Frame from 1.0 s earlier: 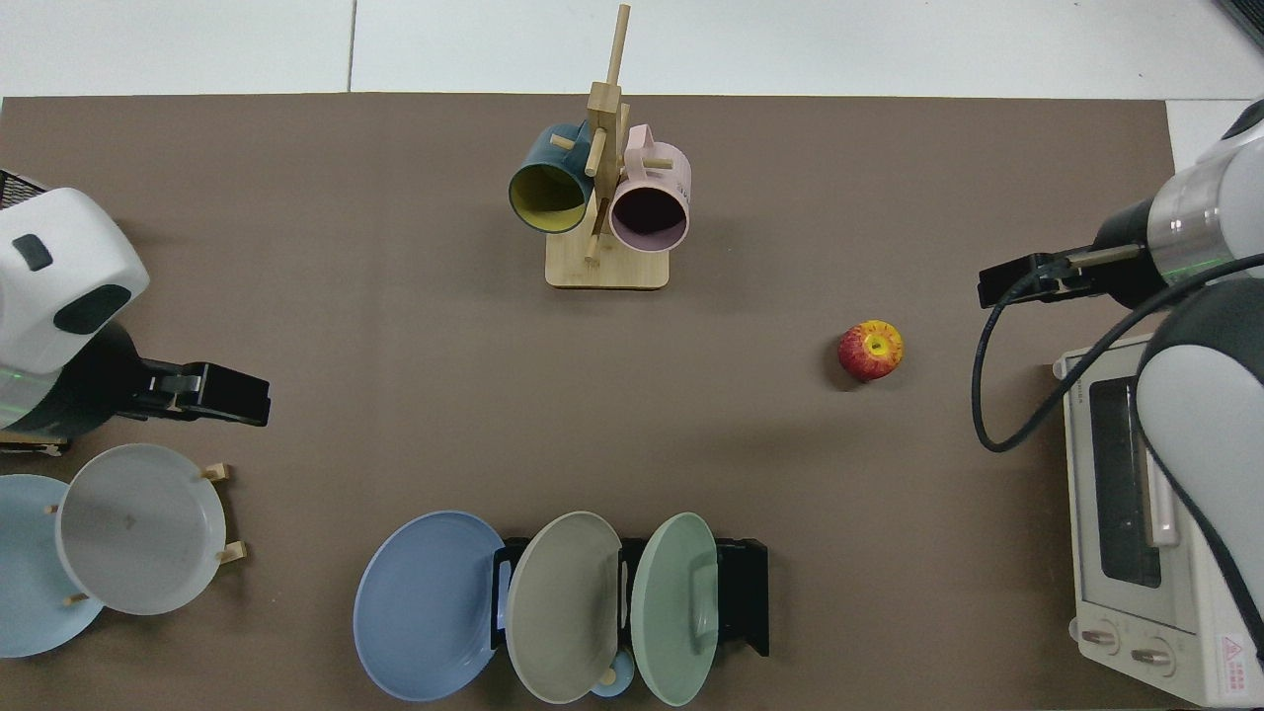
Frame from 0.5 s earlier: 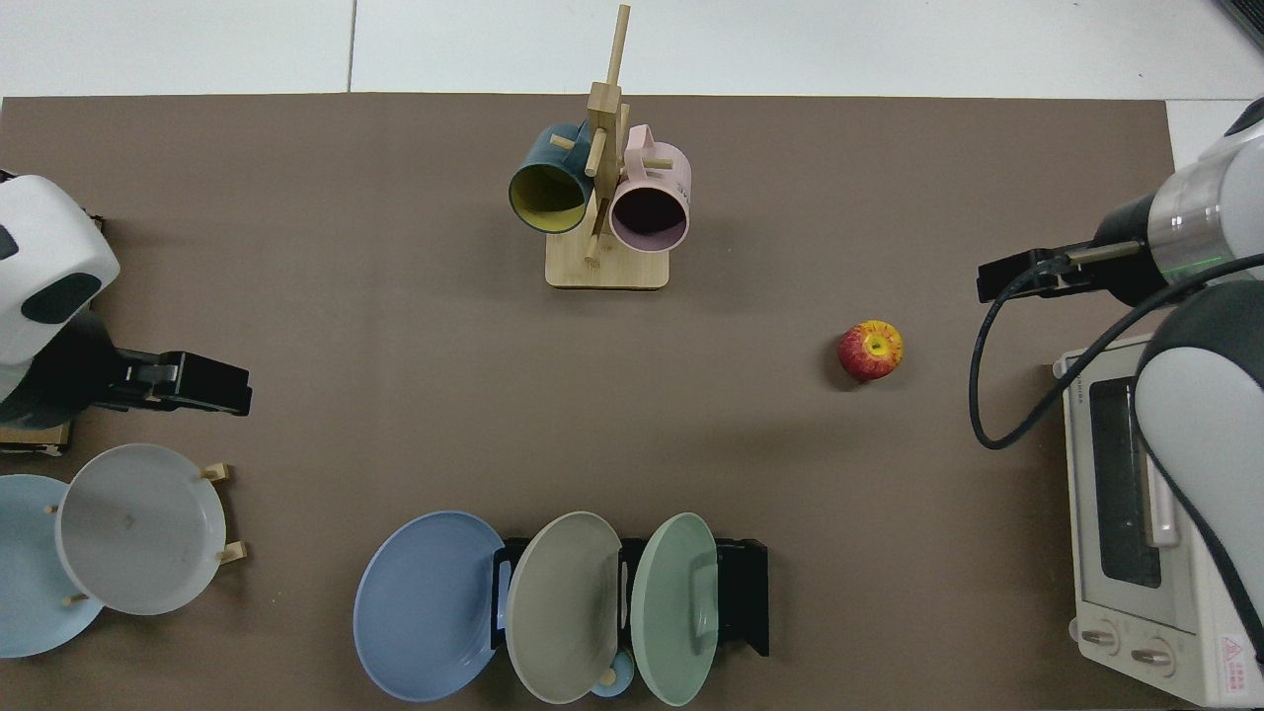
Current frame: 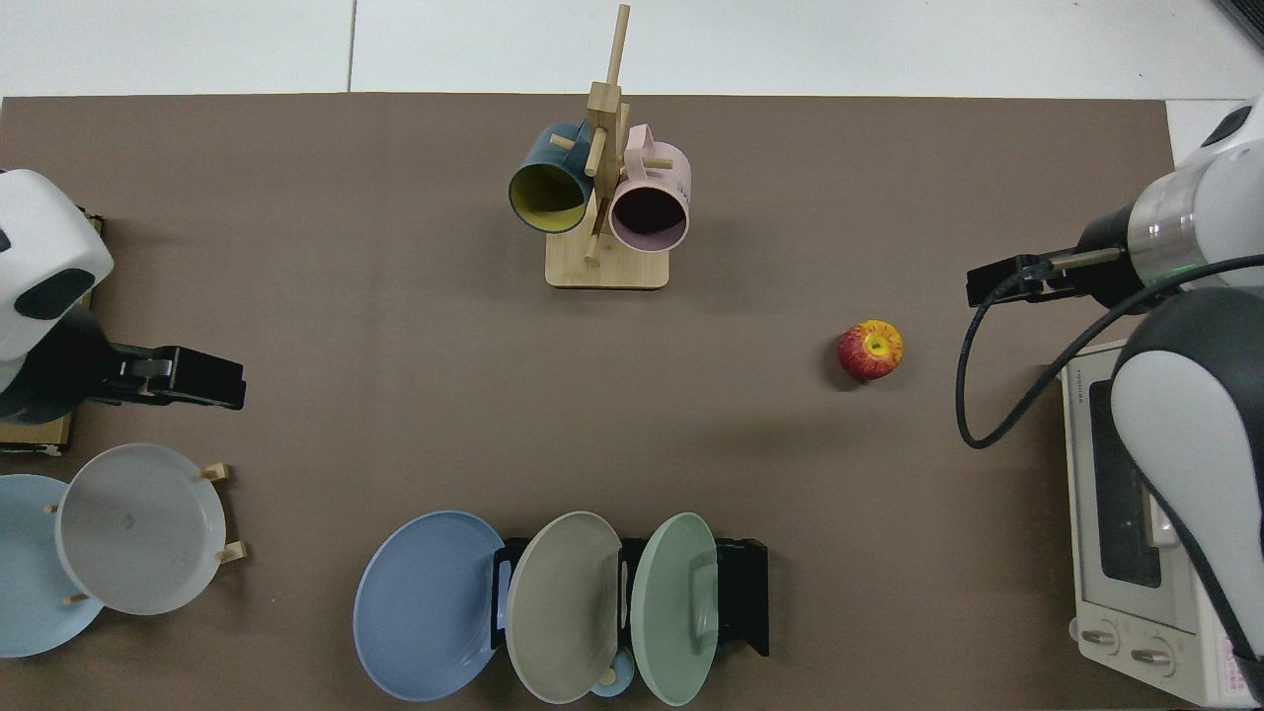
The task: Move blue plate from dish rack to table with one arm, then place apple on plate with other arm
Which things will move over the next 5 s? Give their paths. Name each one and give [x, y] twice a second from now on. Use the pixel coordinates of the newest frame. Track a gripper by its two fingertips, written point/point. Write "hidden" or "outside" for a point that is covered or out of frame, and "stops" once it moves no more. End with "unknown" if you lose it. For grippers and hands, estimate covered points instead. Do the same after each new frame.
blue plate: [431, 604] [431, 604] [431, 604] [431, 604] [431, 604] [432, 605] [428, 600] [382, 548] [426, 435] [510, 379] [574, 379]
red-yellow apple: [871, 350] [871, 350] [871, 350] [871, 350] [871, 350] [865, 350] [868, 347] [887, 334] [930, 311] [946, 294] [925, 284]
robot's left gripper: [236, 396]/[122, 394] [233, 398]/[118, 396] [294, 473]/[187, 465] [386, 569]/[298, 559] [409, 597]/[328, 585] [425, 597]/[354, 583] [390, 587]/[380, 585] [323, 545]/[311, 543] [374, 419]/[364, 419] [468, 364]/[460, 366] [542, 374]/[516, 378]
robot's right gripper: [1070, 286]/[975, 296] [1055, 276]/[963, 285] [1007, 284]/[923, 290] [966, 293]/[887, 300] [913, 326]/[842, 331] [893, 346]/[827, 350] [884, 350]/[830, 353] [902, 321]/[844, 325] [968, 309]/[899, 317] [960, 281]/[898, 317] [931, 255]/[879, 308]

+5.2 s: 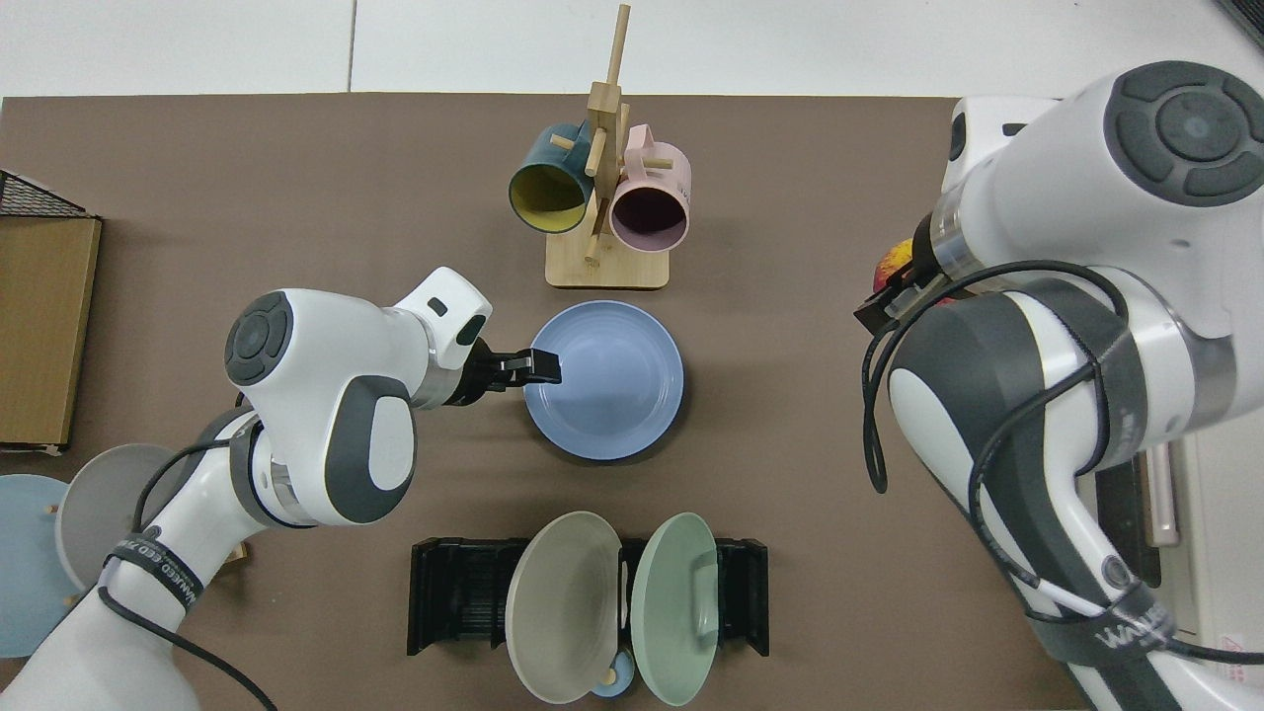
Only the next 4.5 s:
red-yellow apple: [914, 278] [869, 295] [764, 343] [639, 390] hidden hidden [610, 417] stops
robot's left gripper: [554, 374]/[504, 382] [475, 380]/[407, 380] [359, 371]/[269, 361] [306, 360]/[207, 349] [281, 362]/[177, 351] [277, 365]/[172, 353] [265, 363]/[160, 353] [261, 363]/[155, 353] stops
robot's right gripper: [933, 256]/[877, 306] [893, 287]/[823, 301] [792, 339]/[720, 344] [682, 387]/[614, 383] [633, 403]/[573, 398] [631, 412]/[575, 407] [675, 371]/[601, 358] [794, 270]/[709, 268] [963, 206]/[872, 216] [1075, 216]/[976, 221]

